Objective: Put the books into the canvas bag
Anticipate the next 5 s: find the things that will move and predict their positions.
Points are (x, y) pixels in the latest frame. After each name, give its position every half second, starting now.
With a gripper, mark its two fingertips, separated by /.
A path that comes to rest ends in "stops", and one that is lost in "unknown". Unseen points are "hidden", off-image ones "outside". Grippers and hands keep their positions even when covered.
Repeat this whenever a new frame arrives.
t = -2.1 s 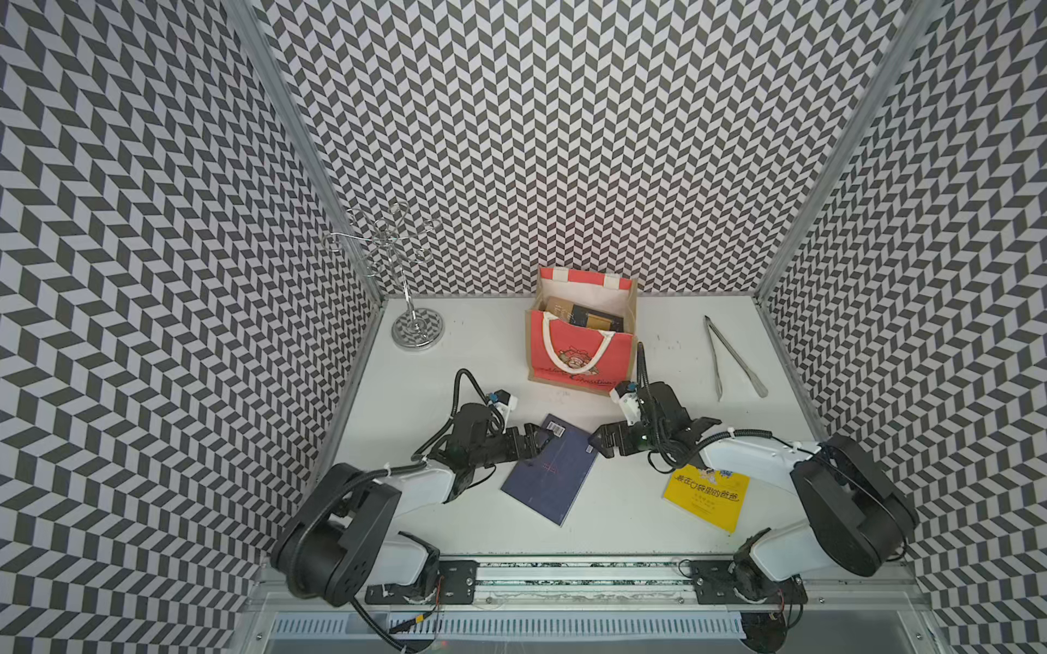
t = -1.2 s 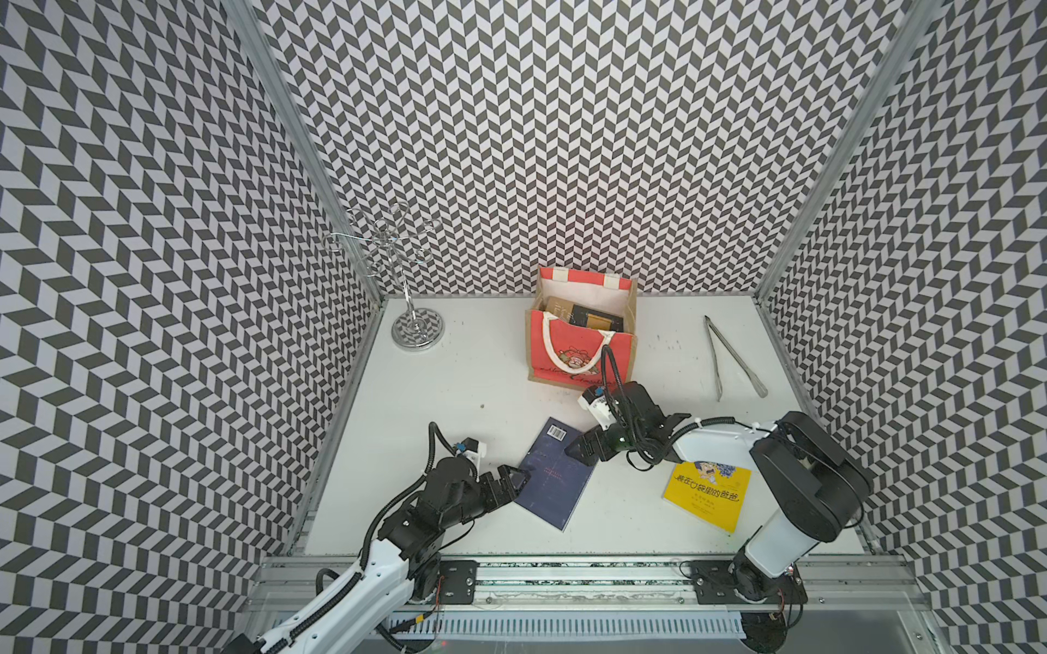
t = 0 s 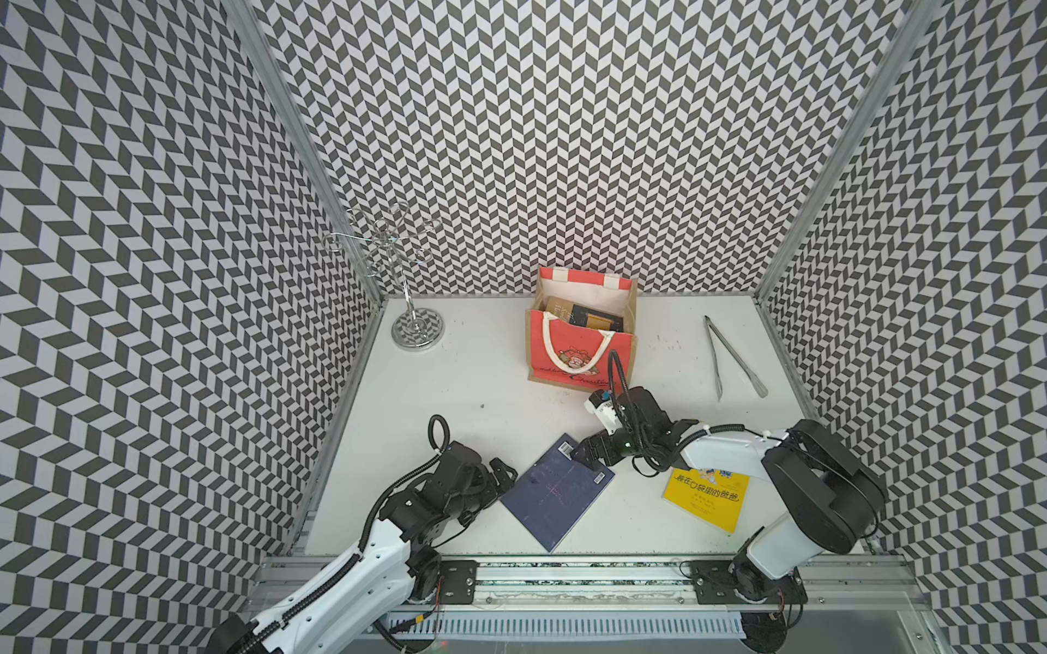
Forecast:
robot's left gripper: (486, 501)/(516, 475) (509, 513)/(538, 485) (514, 480)/(539, 454) (508, 465)/(535, 444) (503, 470)/(532, 452) (513, 466)/(542, 449) (511, 458)/(540, 442) (510, 455)/(539, 439) (506, 462)/(532, 451) stops
robot's right gripper: (572, 455)/(596, 441) (570, 454)/(593, 440) (575, 457)/(595, 444) (582, 466)/(601, 453) (584, 463)/(608, 452) (585, 471)/(603, 462) (587, 464)/(595, 459) (591, 466)/(594, 465) (593, 444)/(593, 443) (588, 451)/(604, 445) (584, 464)/(603, 458)

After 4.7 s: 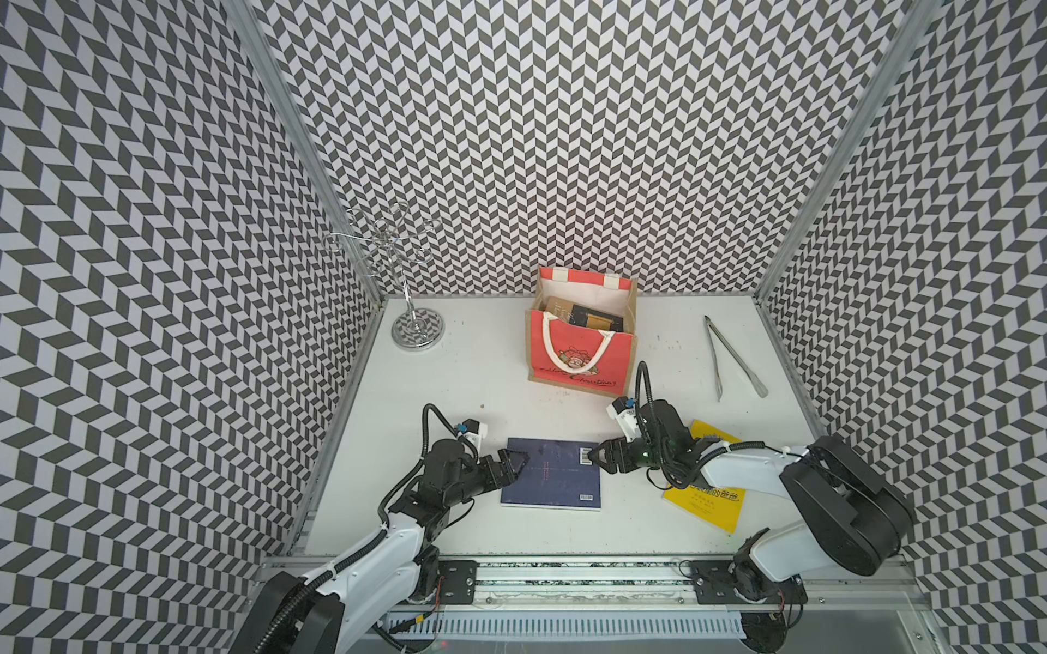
robot's left gripper: (503, 465)/(528, 457) (503, 466)/(529, 457) (502, 463)/(527, 454) (498, 459)/(524, 449) (496, 458)/(522, 448) (495, 459)/(521, 449) (495, 459)/(522, 451) (500, 455)/(503, 454) (504, 448)/(505, 448) (502, 434)/(502, 434) (509, 440)/(510, 440)
robot's right gripper: (588, 456)/(607, 451) (584, 471)/(604, 466) (583, 470)/(593, 468) (584, 468)/(586, 468) (583, 463)/(584, 463) (581, 455)/(582, 455) (579, 452)/(580, 452) (581, 450)/(581, 449) (585, 450)/(594, 444) (594, 452)/(604, 437) (595, 448)/(604, 423)

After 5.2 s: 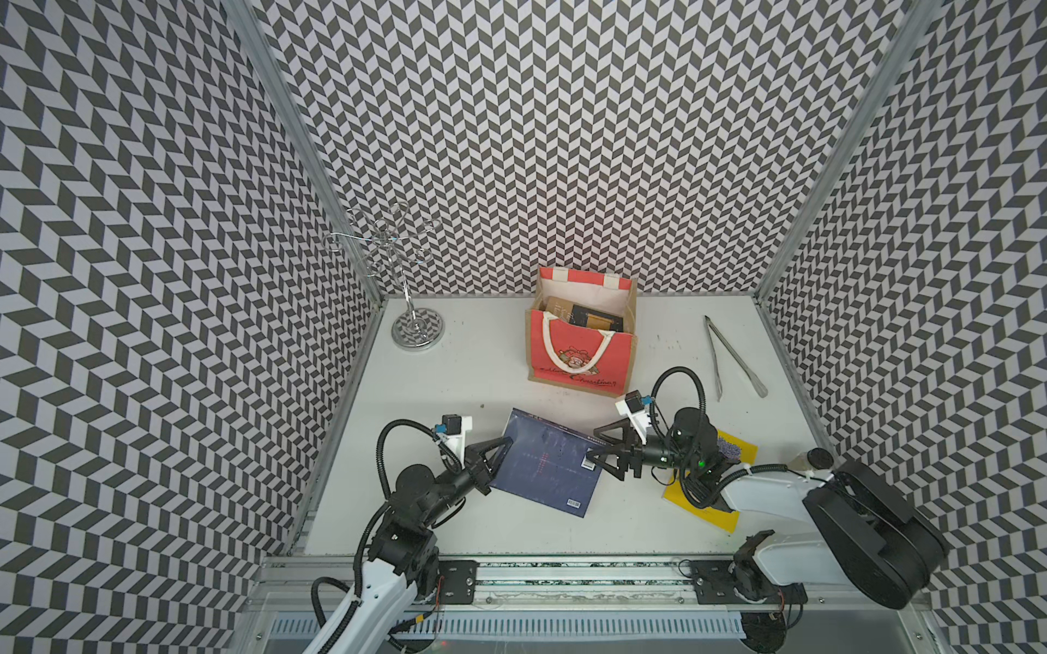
dark blue book: (548, 463) (550, 458) (542, 422) (551, 383) (572, 343) (594, 302) (580, 305) (575, 308) (578, 316) stops
robot's left gripper: (510, 440)/(511, 440) (507, 435)/(507, 435) (490, 424)/(511, 435) (477, 417)/(503, 423) stops
robot's right gripper: (587, 456)/(593, 434) (588, 472)/(591, 462) (585, 462)/(584, 460) (590, 339)/(592, 338) (618, 284)/(621, 285) (621, 307)/(624, 307) (605, 306)/(609, 307) (604, 308)/(608, 309) (607, 318)/(611, 319) (600, 309)/(619, 312) (613, 286)/(645, 290)

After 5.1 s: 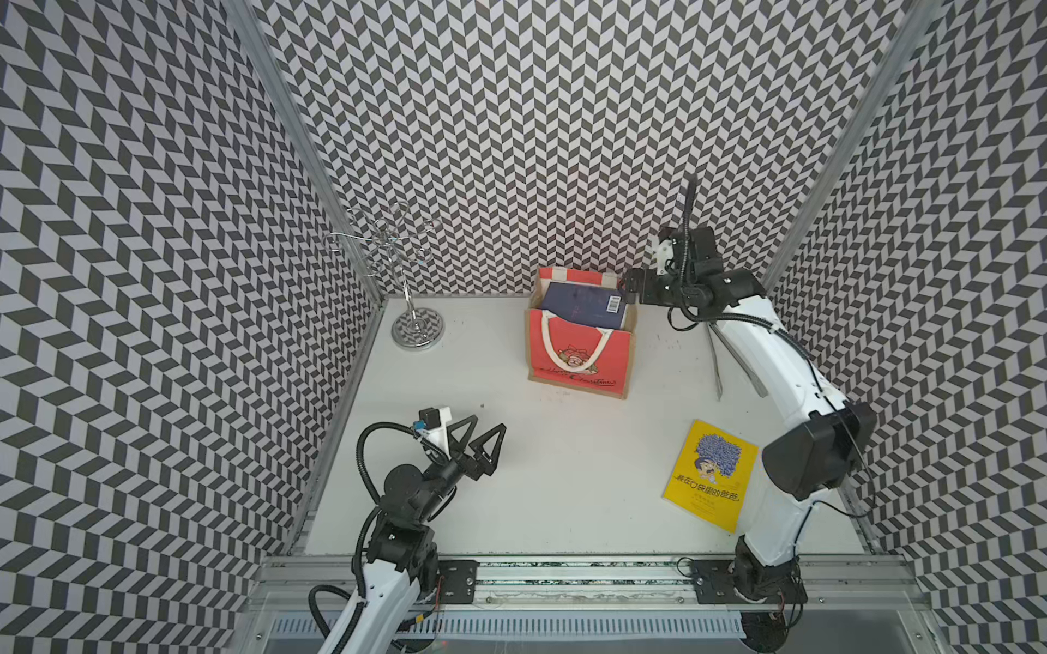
yellow book: (710, 474) (710, 474) (710, 474) (710, 474) (644, 460) (606, 456) (600, 458) (600, 457) (595, 456) (586, 453) (579, 452)
robot's left gripper: (477, 418)/(503, 426) (513, 422)/(537, 439) (512, 418)/(538, 436) (515, 417)/(542, 432) (528, 435)/(553, 449) (536, 452)/(561, 461) (560, 422)/(585, 432) (567, 424)/(591, 437) (554, 453)/(578, 466) (554, 455)/(579, 462) (545, 464)/(571, 470)
robot's right gripper: (621, 285)/(659, 290) (672, 382)/(712, 399) (712, 421)/(748, 452) (719, 441)/(750, 478) (633, 424)/(667, 445) (593, 437)/(626, 440) (620, 473)/(652, 474) (612, 488)/(641, 487) (596, 466)/(626, 463) (598, 468)/(612, 465) (604, 465)/(606, 465)

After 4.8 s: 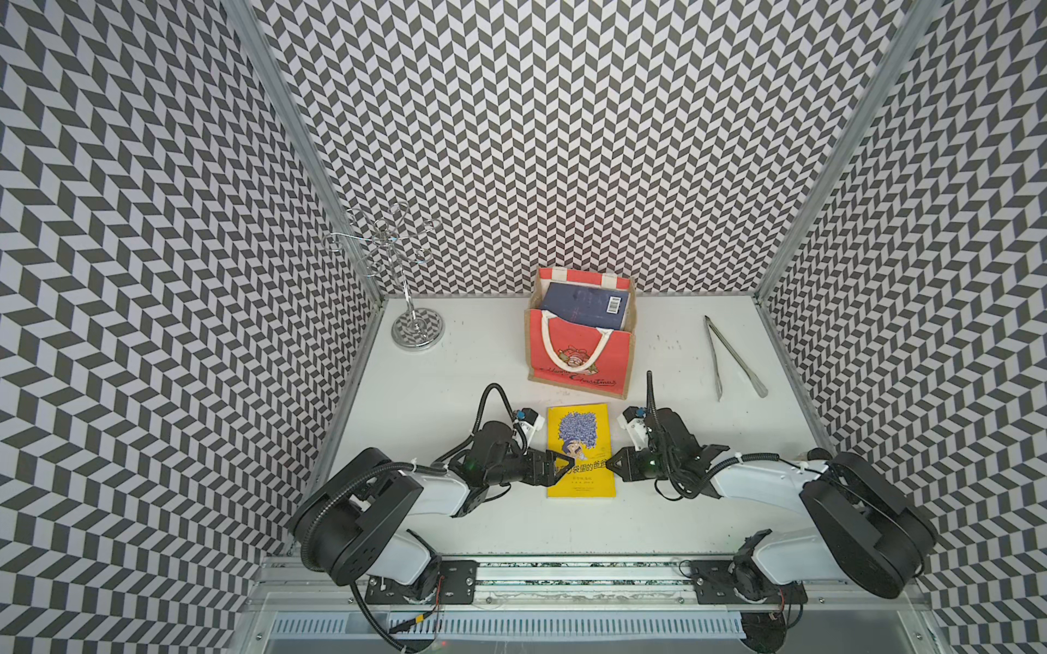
yellow book: (581, 451) (576, 454) (571, 456) (568, 459) (571, 463) (573, 467) (576, 469) (569, 459) (546, 417) (531, 384) (532, 378)
robot's left gripper: (549, 458)/(575, 464) (535, 470)/(560, 474) (531, 470)/(556, 474) (536, 465)/(560, 469) (535, 463)/(559, 466) (532, 459)/(555, 465) (534, 468)/(555, 473) (549, 467)/(551, 468) (532, 432)/(534, 434) (513, 403)/(514, 405) (514, 399)/(516, 401)
robot's right gripper: (605, 466)/(609, 466) (601, 464)/(602, 464) (594, 445)/(609, 443) (578, 449)/(592, 446) (583, 445)/(587, 444) (593, 451)/(594, 451) (595, 449)/(596, 449) (593, 449)/(594, 449) (603, 431)/(610, 418) (596, 429)/(595, 412) (573, 406)/(573, 392)

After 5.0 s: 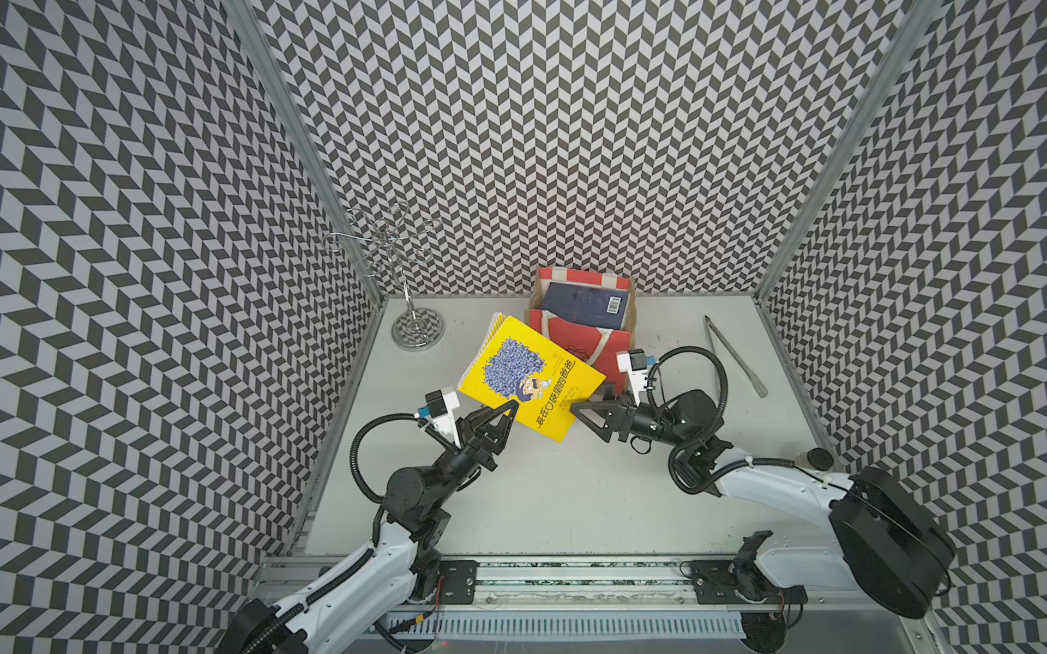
yellow book: (532, 378) (519, 363) (567, 305) (582, 297) (581, 312) stops
robot's left gripper: (514, 399)/(515, 401) (506, 388)/(511, 395) (477, 377)/(499, 401) (473, 383)/(497, 404) (474, 383)/(497, 403) (477, 354)/(509, 356) (442, 348)/(482, 338) (408, 380)/(447, 369) (412, 382)/(452, 375) stops
robot's right gripper: (571, 406)/(572, 392) (565, 381)/(566, 380) (623, 273)/(624, 274) (612, 306)/(614, 307) (606, 278)/(630, 279) (601, 307)/(634, 304) (674, 335)/(716, 336) (681, 348)/(723, 354) (684, 346)/(728, 351) (695, 378)/(739, 385) (697, 374)/(741, 380)

